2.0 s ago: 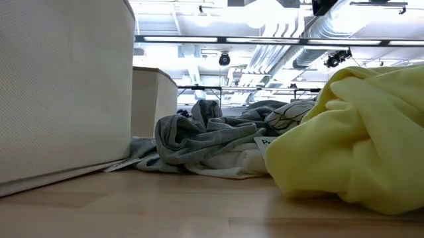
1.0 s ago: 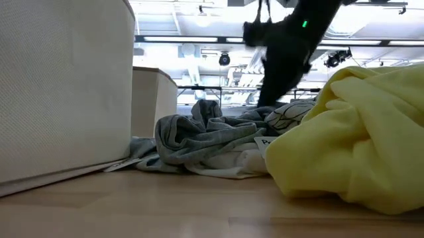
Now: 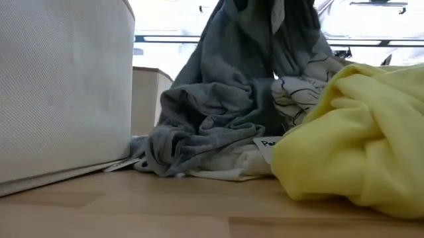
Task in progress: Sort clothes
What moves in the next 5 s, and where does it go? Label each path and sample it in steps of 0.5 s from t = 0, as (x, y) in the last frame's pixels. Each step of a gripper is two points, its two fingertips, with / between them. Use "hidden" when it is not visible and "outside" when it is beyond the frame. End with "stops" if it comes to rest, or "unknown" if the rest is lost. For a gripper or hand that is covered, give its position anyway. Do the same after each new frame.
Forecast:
gray garment: (232, 93) (232, 89) (236, 78) (238, 66) (200, 53) (144, 34) (147, 39) hidden hidden hidden hidden
white leaf-print garment: (313, 101) (318, 94) (310, 104) (303, 111) (291, 122) stops
left gripper: outside (262, 10)/(258, 23) (258, 5)/(255, 14) outside outside outside (154, 28)/(150, 32) (143, 65)/(139, 66) (139, 80)/(130, 80) (138, 57)/(127, 56) (133, 82)/(124, 82)
right gripper: outside outside outside outside (335, 0)/(332, 7) (332, 23)/(337, 38) (332, 27)/(338, 44) stops

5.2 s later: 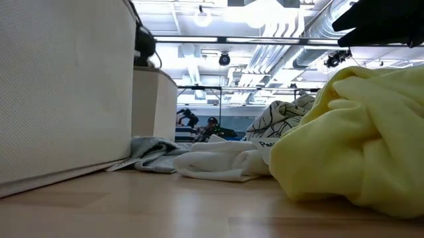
dark garment with striped band: hidden hidden hidden hidden hidden (261, 106) (248, 92) (248, 81) (240, 66) (215, 41) (190, 16)
white fabric bin: (65, 91) (66, 91) (67, 91) (67, 91) (67, 91) (67, 91) (67, 91) (69, 92) (72, 92) (74, 92) (75, 92)
left gripper: (131, 93)/(123, 93) outside outside outside outside outside outside (262, 1)/(258, 13) outside outside outside
right gripper: (332, 26)/(337, 44) (314, 39)/(324, 54) (304, 67)/(317, 79) (307, 119)/(321, 123) (309, 131)/(316, 133) (279, 83)/(282, 86) (254, 21)/(258, 24) outside outside outside outside

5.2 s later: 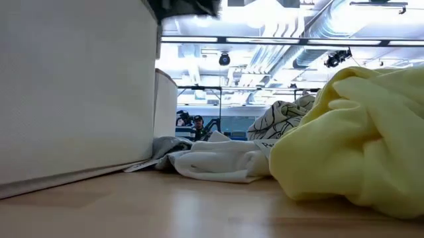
white fabric bin: (76, 93) (76, 93) (76, 93) (76, 93) (76, 93) (76, 93) (76, 93) (76, 93) (76, 93) (71, 91) (66, 91)

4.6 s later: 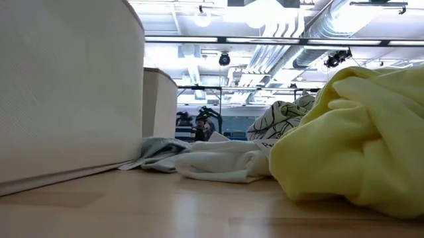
white leaf-print garment: (291, 122) (291, 122) (291, 122) (292, 123) (288, 107) (283, 79) (280, 77) (282, 76) (278, 72) (245, 62) (163, 42)
right gripper: outside outside outside (328, 109)/(338, 114) (304, 66)/(310, 70) outside outside outside outside outside (297, 11)/(305, 24)

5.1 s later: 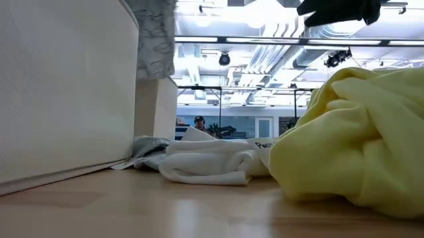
white leaf-print garment: (147, 38) (168, 42) (162, 41) (133, 16) (139, 59) hidden hidden hidden hidden hidden hidden
left gripper: outside outside outside outside (141, 59)/(136, 61) (133, 87)/(126, 87) outside outside (147, 7)/(136, 11) outside outside
right gripper: (297, 11)/(305, 24) (296, 16)/(304, 29) (296, 15)/(304, 29) (294, 12)/(302, 27) (294, 11)/(302, 26) (294, 11)/(302, 26) (295, 18)/(303, 32) (287, 64)/(298, 70) (278, 125)/(291, 125) (272, 141)/(282, 143) (252, 93)/(256, 95)

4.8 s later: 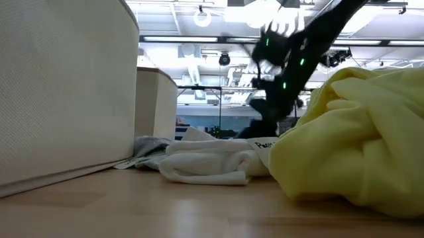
black garment with white label: (256, 138) (232, 75) (223, 44) (230, 45) hidden hidden hidden hidden hidden hidden hidden
left gripper: outside (215, 7)/(211, 19) (223, 9)/(219, 17) (229, 7)/(227, 11) outside outside outside outside outside outside outside
right gripper: (264, 127)/(268, 129) (235, 41)/(238, 44) (229, 3)/(231, 6) (232, 0)/(236, 4) outside outside outside outside outside outside (198, 87)/(210, 93)

